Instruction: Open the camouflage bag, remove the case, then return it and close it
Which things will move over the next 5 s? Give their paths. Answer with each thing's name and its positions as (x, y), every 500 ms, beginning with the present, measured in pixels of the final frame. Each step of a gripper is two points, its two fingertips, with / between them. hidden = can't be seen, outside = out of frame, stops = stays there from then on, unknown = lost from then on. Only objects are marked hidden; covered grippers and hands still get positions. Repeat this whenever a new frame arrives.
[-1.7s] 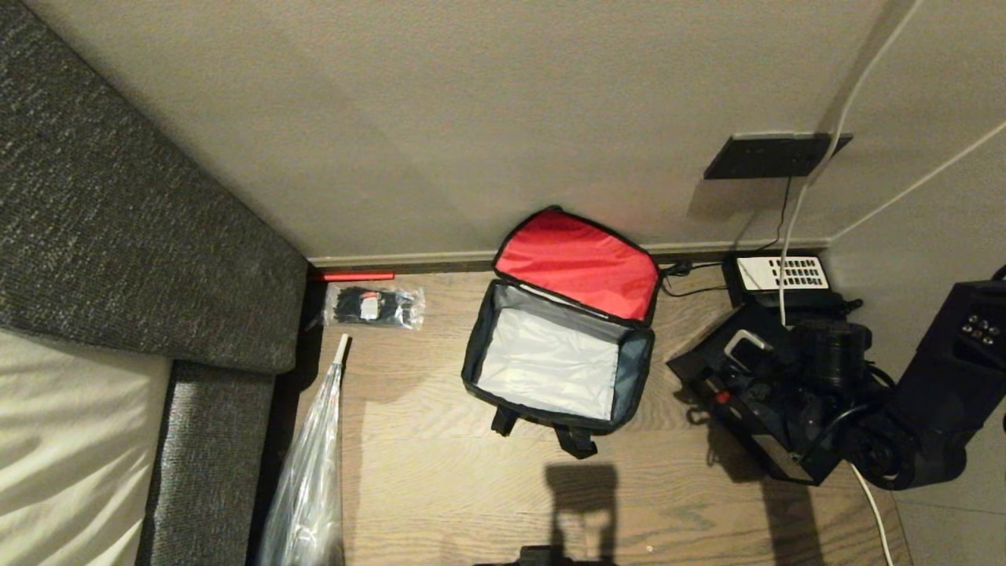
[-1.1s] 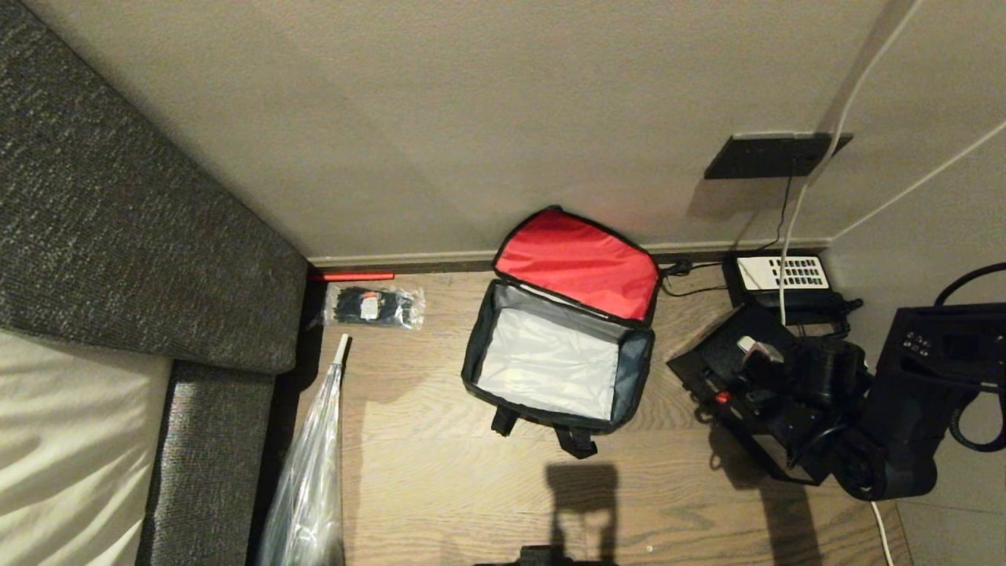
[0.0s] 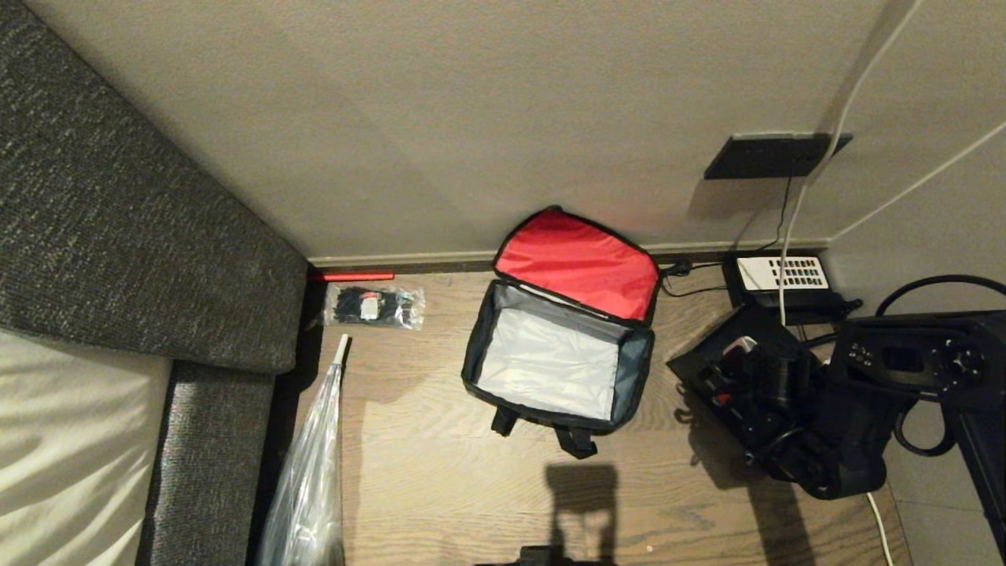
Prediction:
robot's right gripper: (781, 397)/(831, 360) (779, 386)/(828, 351) (795, 363)/(845, 329) (796, 362)/(847, 328) (779, 365)/(824, 326) (782, 373)/(827, 334) (787, 390)/(827, 349) (781, 389)/(819, 345) (760, 386)/(800, 344) (767, 381)/(805, 338) (780, 380)/(817, 334)

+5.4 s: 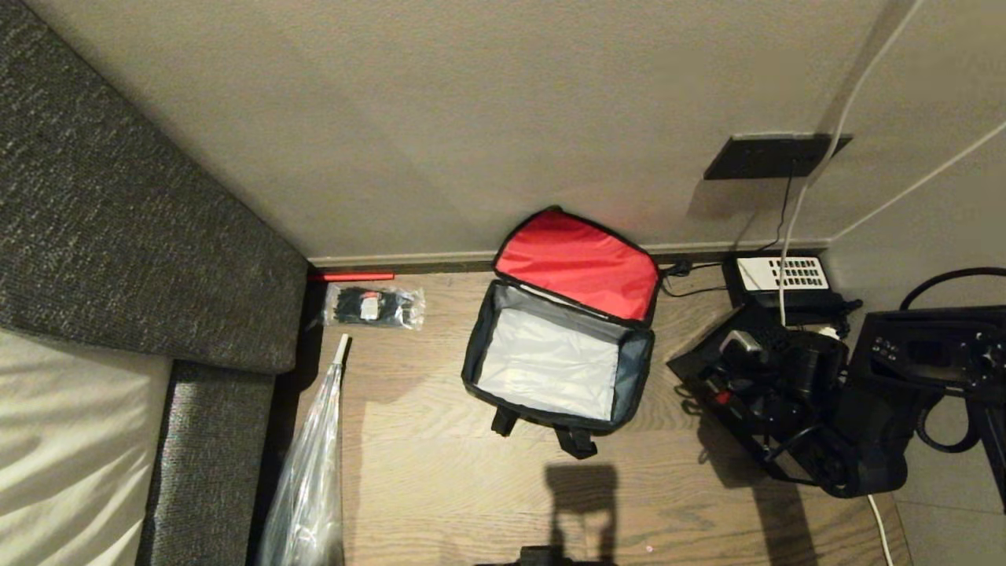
black case: (765, 393) (765, 393) (765, 393) (765, 393) (765, 393) (765, 393) (765, 392) (767, 390) (769, 385) (776, 356) (784, 321)
robot's right gripper: (785, 379)/(822, 330) (785, 386)/(822, 337) (784, 389)/(824, 344) (778, 392)/(819, 349) (781, 380)/(824, 340) (789, 361)/(835, 323) (790, 361)/(832, 327) (801, 359)/(816, 346) (810, 354)/(814, 351) (835, 323)/(840, 319) (845, 274)/(850, 269)

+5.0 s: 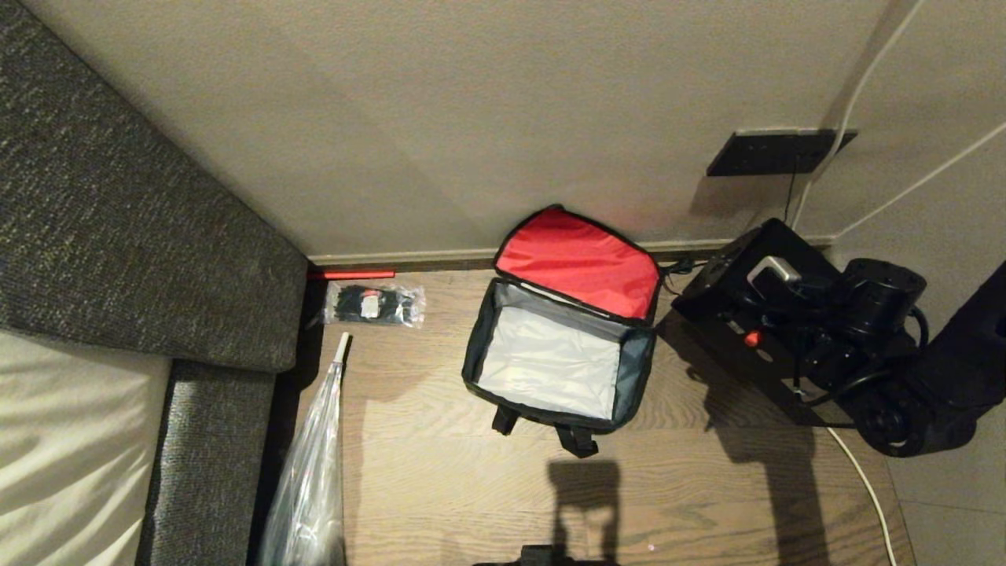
black case: (784, 321) (772, 297) (741, 303) (709, 299) (667, 300) (629, 299) (597, 308) (591, 317) (583, 324) (573, 330) (577, 333)
robot's right gripper: (845, 274)/(850, 269) (821, 247)/(826, 242) (784, 249)/(789, 243) (748, 251)/(753, 245) (700, 256)/(705, 250) (646, 248)/(650, 242) (612, 265)/(615, 259) (592, 282)/(595, 276) (579, 279)/(582, 274) (565, 292)/(568, 286) (576, 294)/(579, 289)

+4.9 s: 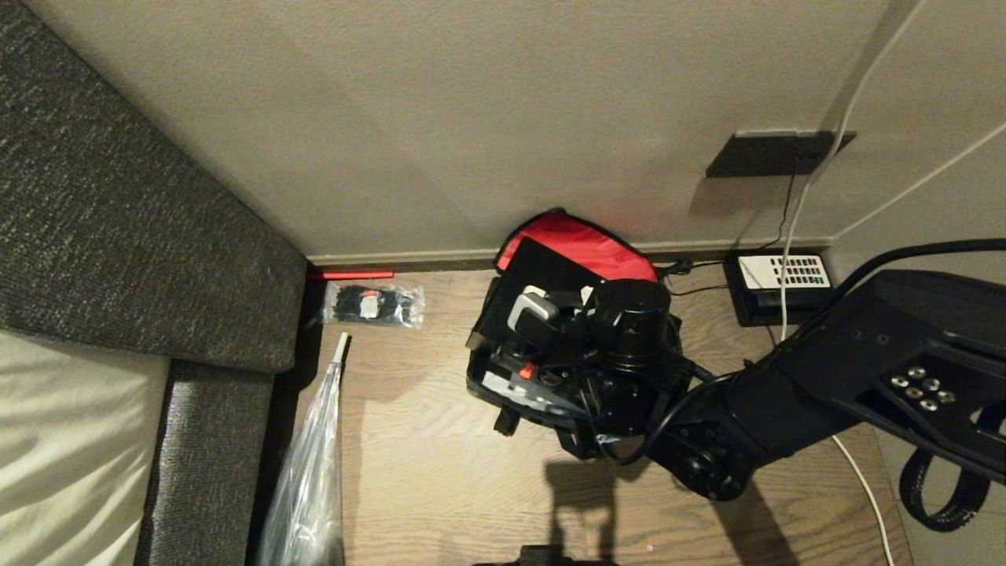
black case: (575, 332) (585, 340) (586, 340) (588, 347) (590, 355) (592, 359) (599, 355) (600, 352) (591, 345) stops
camouflage bag with red-lined lid: (564, 333) (571, 337) (571, 338) (573, 343) (575, 347) stops
robot's right gripper: (573, 294)/(576, 288) (580, 305)/(582, 299) (584, 307)/(587, 300) (590, 322)/(592, 316) (591, 328)/(593, 322) (593, 331)/(595, 326) (601, 325)/(603, 319) (607, 325)/(609, 319) (596, 317)/(598, 311) stops

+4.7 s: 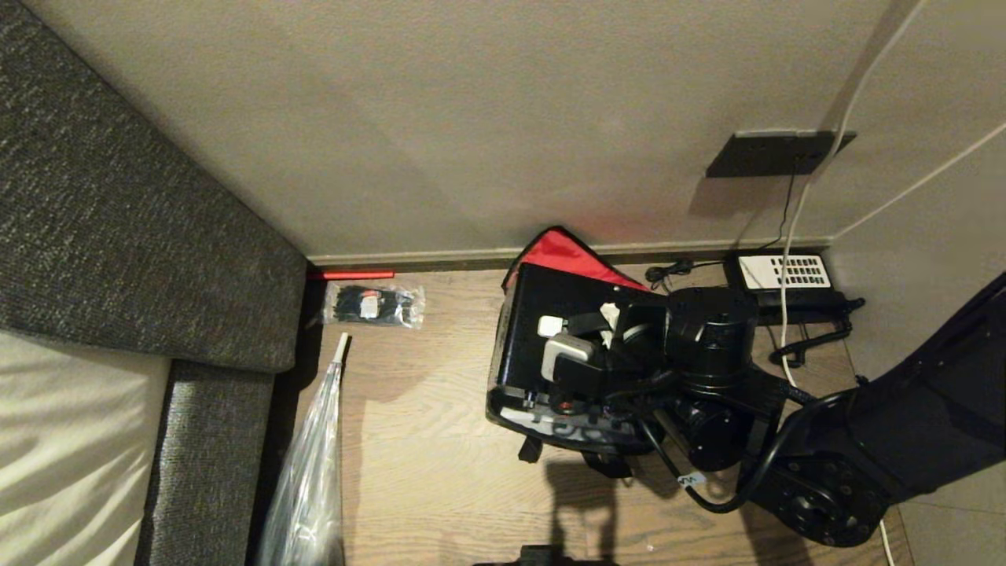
black case: (594, 343) (594, 350) (598, 356) (597, 363) (594, 366) (590, 366) (591, 368) (596, 363) (593, 353) (594, 358) (593, 368)
robot's right gripper: (595, 315)/(596, 308) (595, 324)/(596, 318) (603, 333)/(604, 327) (596, 340)/(597, 334) (594, 345)/(595, 340) (584, 345)/(585, 339) (588, 348)/(589, 342) (591, 340)/(592, 334) (589, 321)/(590, 315) (591, 325)/(592, 319) (593, 347)/(595, 341)

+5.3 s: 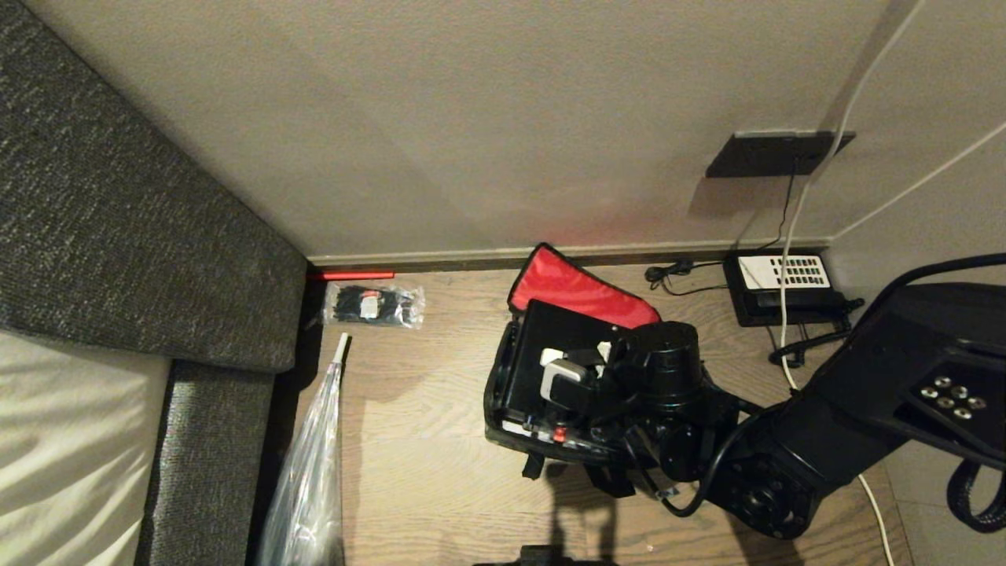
black case: (593, 376) (587, 388) (584, 387) (577, 387) (573, 393) (572, 402) (571, 409) (571, 410) (576, 378) (578, 348) (576, 328)
camouflage bag with red-lined lid: (577, 373) (577, 374) (577, 374) (570, 377) (563, 385) (564, 388) (565, 388) (566, 387) (568, 369) (565, 356) (562, 350)
robot's right gripper: (592, 353)/(593, 347) (586, 368)/(587, 363) (578, 367)/(579, 362) (572, 367)/(573, 361) (571, 371)/(572, 365) (569, 384)/(570, 378) (565, 392)/(566, 386) (568, 390)/(569, 385) (568, 343)/(570, 338) (573, 311)/(575, 305) (570, 286)/(573, 280)

